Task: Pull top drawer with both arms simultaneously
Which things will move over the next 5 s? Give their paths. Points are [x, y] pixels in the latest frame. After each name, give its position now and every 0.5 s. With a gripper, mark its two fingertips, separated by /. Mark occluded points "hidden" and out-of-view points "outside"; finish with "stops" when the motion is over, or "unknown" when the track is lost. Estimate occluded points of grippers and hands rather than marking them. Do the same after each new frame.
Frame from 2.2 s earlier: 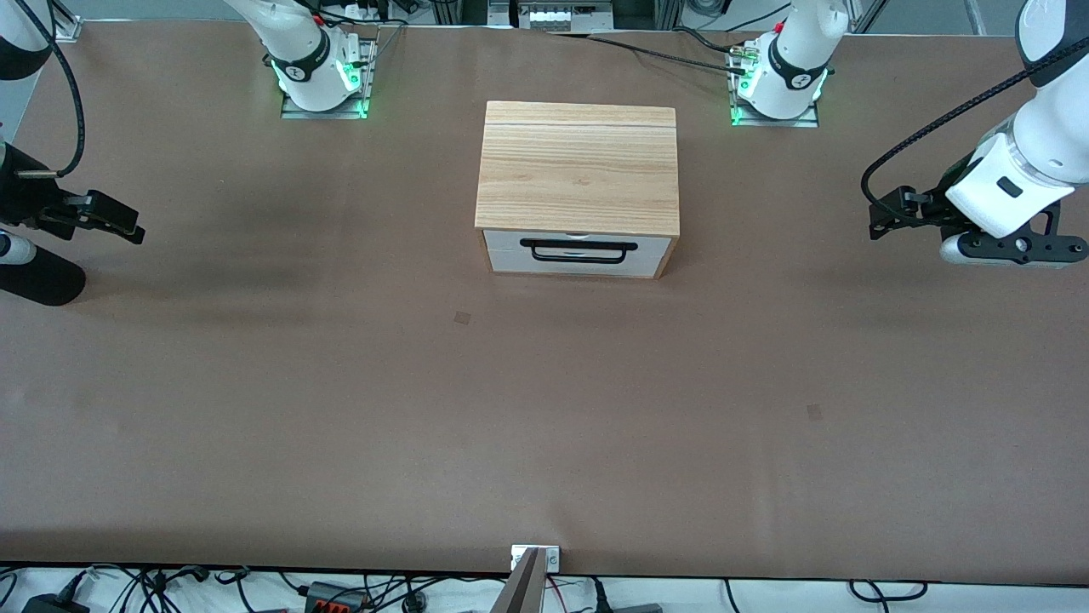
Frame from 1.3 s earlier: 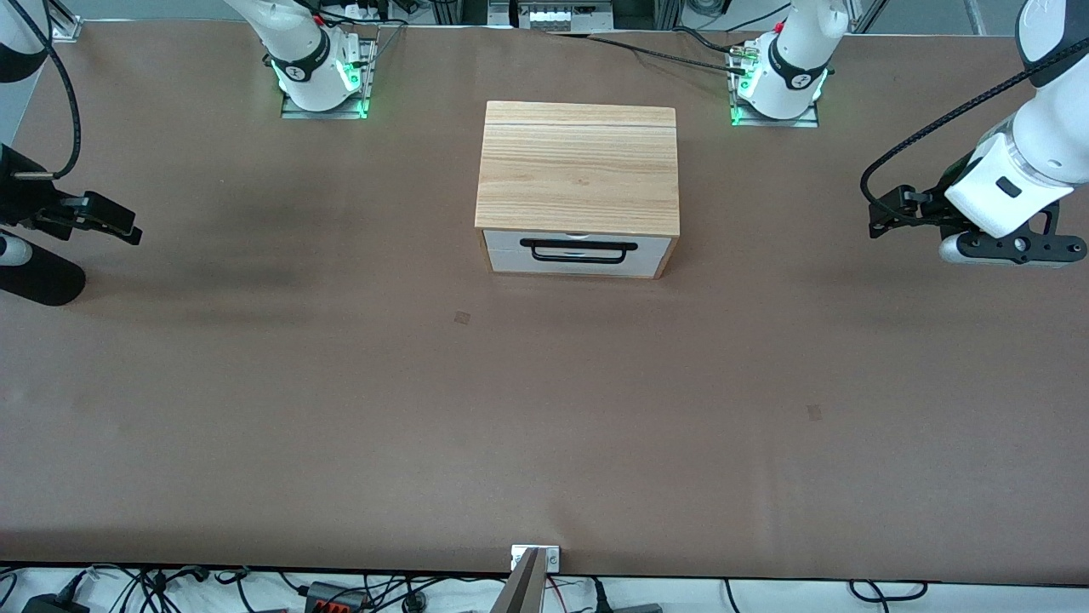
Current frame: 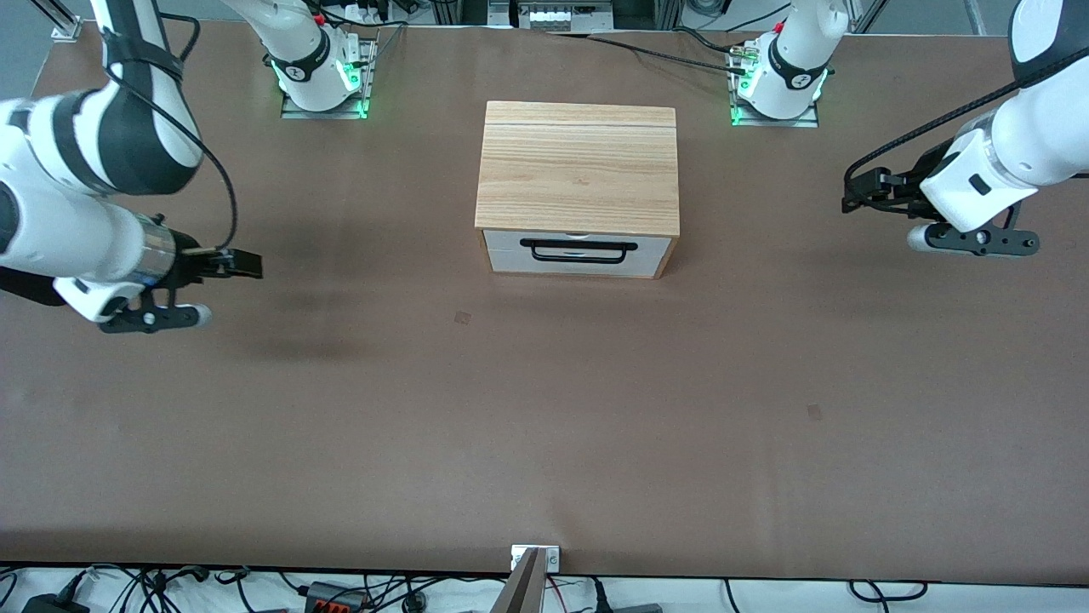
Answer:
robot's left gripper: [844, 204]/[905, 210] [813, 189]/[865, 202] [729, 213]/[759, 227] [684, 243]/[696, 265] [641, 244]/[644, 269] [616, 253]/[616, 277] [594, 265]/[595, 280] [593, 262]/[594, 272] [603, 256]/[605, 266] [621, 243]/[620, 253] [626, 242]/[625, 251]
robot's right gripper: [205, 277]/[259, 273] [289, 299]/[330, 296] [370, 300]/[401, 295] [434, 299]/[446, 284] [479, 291]/[482, 270] [521, 277]/[519, 254] [539, 262]/[537, 240] [540, 263]/[539, 243] [545, 261]/[543, 245] stops

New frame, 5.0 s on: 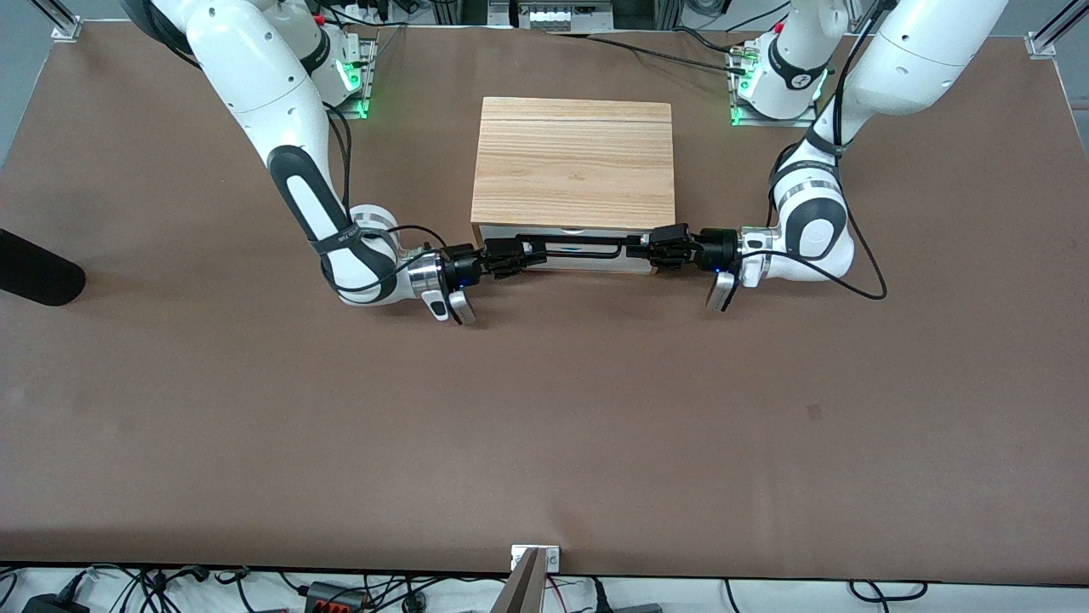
white-fronted drawer with black handle: [573, 196] [573, 196] [573, 196] [573, 196] [573, 196] [573, 196] [573, 204] [572, 222] [572, 241] stops
robot's left gripper: [626, 242]/[625, 251] [622, 243]/[622, 253] [621, 248]/[621, 258] [611, 249]/[611, 259] [609, 252]/[609, 257] [610, 252]/[609, 257] [611, 262]/[611, 267] [612, 284]/[611, 290] [611, 305]/[611, 310] [636, 315]/[634, 332] [642, 312]/[639, 337]
robot's right gripper: [546, 255]/[545, 246] [547, 250]/[547, 247] [547, 250]/[547, 247] [547, 250]/[547, 247] [547, 250]/[547, 247] [547, 251]/[547, 247] [548, 262]/[548, 258] [547, 284]/[547, 280] [546, 304]/[545, 301] [543, 310]/[542, 307] [530, 323]/[528, 308]

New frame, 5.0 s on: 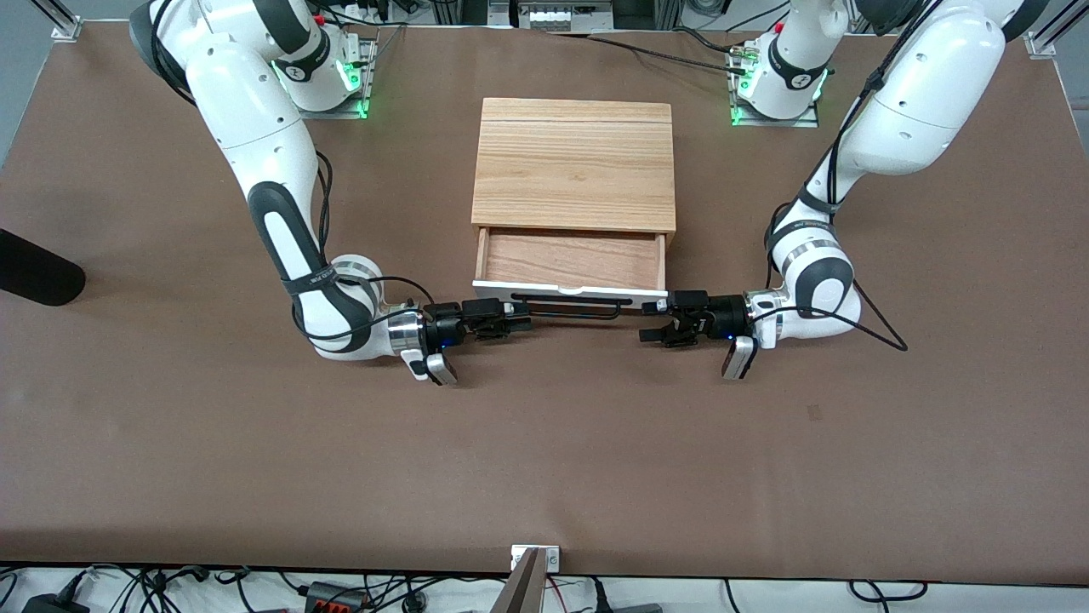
robot's left gripper: [642, 311]/[639, 336] [667, 306]/[668, 331] [747, 264]/[758, 292] [844, 231]/[874, 262] [889, 228]/[949, 246] [901, 228]/[971, 228] [890, 233]/[957, 233] [869, 221]/[937, 224] [879, 198]/[948, 200] [877, 200]/[946, 202] [885, 209]/[952, 210]
robot's right gripper: [531, 322]/[529, 309] [514, 331]/[516, 317] [451, 347]/[464, 334] [341, 328]/[371, 320] [239, 297]/[289, 292] [93, 291]/[154, 294] [43, 264]/[109, 270] [69, 246]/[132, 251] [76, 228]/[140, 232] stops

